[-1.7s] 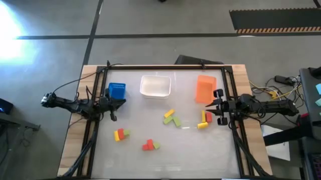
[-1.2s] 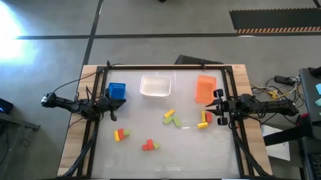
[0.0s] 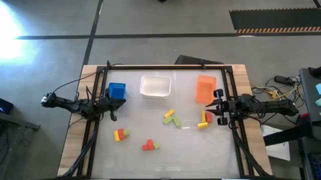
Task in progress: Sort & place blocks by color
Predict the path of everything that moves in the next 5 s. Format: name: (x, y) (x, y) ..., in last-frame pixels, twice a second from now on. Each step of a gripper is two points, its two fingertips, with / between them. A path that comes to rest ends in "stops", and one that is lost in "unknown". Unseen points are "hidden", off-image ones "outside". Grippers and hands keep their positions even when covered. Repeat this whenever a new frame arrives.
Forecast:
robot's left gripper: (126, 101)/(126, 101) (126, 101)/(126, 101) (125, 98)/(125, 99) (120, 89)/(120, 89) (120, 91)/(121, 92) stops
robot's right gripper: (203, 111)/(203, 109) (203, 112)/(203, 110) (203, 105)/(203, 103) (201, 97)/(200, 96) (185, 93)/(185, 91) (175, 101)/(176, 100) (179, 114)/(180, 113) (177, 122)/(179, 120) (175, 124)/(180, 120) (174, 125)/(178, 121) (175, 124)/(177, 122)

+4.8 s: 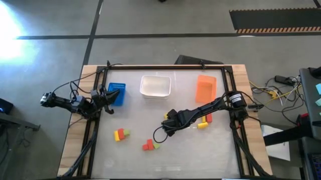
robot's left gripper: (121, 92)/(121, 92) (121, 92)/(121, 92) (121, 92)/(121, 92) (121, 92)/(121, 92) (121, 92)/(121, 92) (125, 94)/(125, 94) (132, 96)/(132, 96) (142, 115)/(142, 115) (127, 144)/(127, 144) (120, 140)/(120, 142) (119, 128)/(121, 138)
robot's right gripper: (175, 124)/(177, 122) (177, 120)/(180, 118) (191, 91)/(194, 90) (203, 86)/(206, 85) (202, 88)/(207, 87) (197, 81)/(202, 78) (187, 80)/(189, 76) (184, 84)/(185, 81) stops

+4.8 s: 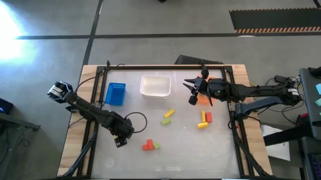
red block: hidden hidden hidden hidden hidden hidden hidden (135, 118) (121, 98) (115, 91) (115, 92)
robot's left gripper: (119, 131)/(122, 138) (118, 127)/(120, 138) (119, 128)/(121, 139) (120, 129)/(122, 139) (121, 128)/(123, 138) (121, 129)/(123, 138) (123, 125)/(125, 134) (133, 110)/(134, 119) (117, 88)/(120, 97) (113, 89)/(118, 95) (114, 87)/(119, 94)

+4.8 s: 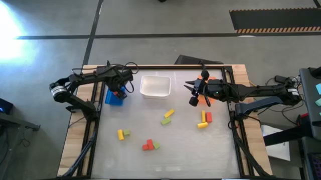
robot's left gripper: (112, 87)/(117, 94) (113, 87)/(118, 94) (113, 87)/(118, 93) (114, 86)/(118, 93) (114, 86)/(118, 93) (113, 85)/(119, 94) (122, 80)/(130, 88) (138, 87)/(142, 98) (135, 87)/(139, 97) (133, 86)/(137, 96) (133, 86)/(136, 96)
robot's right gripper: (184, 85)/(185, 83) (184, 85)/(185, 83) (184, 85)/(185, 83) (184, 85)/(185, 83) (184, 85)/(185, 83) (184, 85)/(185, 83) (183, 92)/(184, 90) (175, 104)/(176, 102) (171, 109)/(171, 106) (169, 117)/(167, 111) (171, 115)/(169, 111)

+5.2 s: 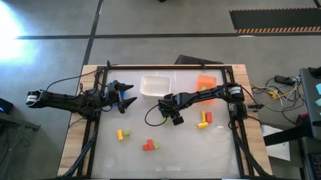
robot's left gripper: (133, 86)/(136, 96) (133, 86)/(137, 97) (133, 86)/(137, 97) (133, 86)/(136, 96) (133, 85)/(136, 96) (133, 85)/(136, 96) (135, 87)/(137, 98) (141, 93)/(144, 102) (143, 106)/(148, 113) (122, 125)/(128, 134) (124, 126)/(127, 136)
robot's right gripper: (171, 114)/(169, 110) (172, 115)/(170, 111) (172, 112)/(171, 110) (161, 91)/(161, 89) (157, 85)/(157, 83) (154, 86)/(155, 82) (162, 88)/(163, 84) (164, 101)/(164, 97) (165, 102)/(166, 99) (169, 100)/(169, 97) (169, 100)/(169, 98)

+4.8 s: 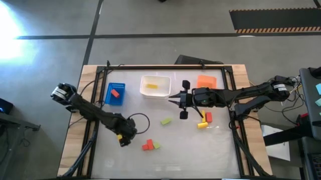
small green cube: hidden hidden hidden (149, 118) (149, 117) (151, 115) (152, 116) (151, 118) (151, 118) (152, 118) (167, 95)
robot's left gripper: (123, 128)/(126, 138) (124, 126)/(127, 136) (125, 128)/(127, 132) (143, 118)/(144, 121) (147, 114)/(149, 118) (151, 114)/(153, 118) (151, 115)/(152, 119) (151, 118)/(152, 120) (151, 118)/(152, 121) (151, 118)/(152, 122) (146, 112)/(148, 117)
robot's right gripper: (169, 100)/(169, 98) (169, 100)/(169, 98) (169, 100)/(169, 98) (170, 104)/(170, 102) (169, 110)/(169, 108) (165, 116)/(165, 114) (157, 118)/(157, 114) (154, 122)/(153, 116) (151, 121)/(150, 116) (151, 120)/(151, 116) (165, 98)/(166, 94)

